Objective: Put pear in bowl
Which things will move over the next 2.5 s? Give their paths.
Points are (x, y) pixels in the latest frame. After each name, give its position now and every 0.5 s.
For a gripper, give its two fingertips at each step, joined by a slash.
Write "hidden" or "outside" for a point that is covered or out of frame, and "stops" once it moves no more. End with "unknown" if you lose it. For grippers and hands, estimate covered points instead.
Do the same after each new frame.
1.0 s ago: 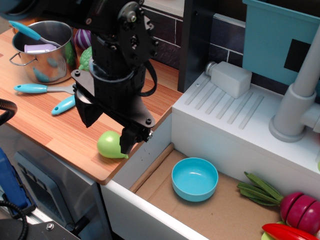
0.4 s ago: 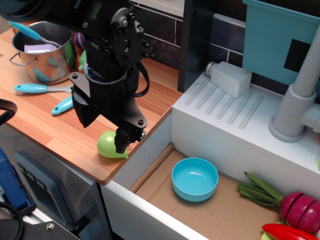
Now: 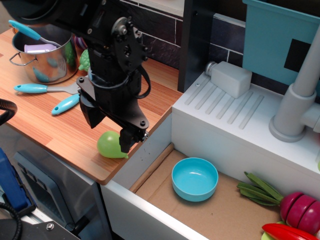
green toy pear: (112, 145) (112, 144) (112, 143) (134, 138) (170, 142) (189, 165)
black robot gripper: (93, 127)/(125, 152) (95, 136)/(124, 158) (97, 145)/(123, 164) (119, 137)/(146, 158) (152, 142)/(181, 160) (170, 151)/(200, 170)

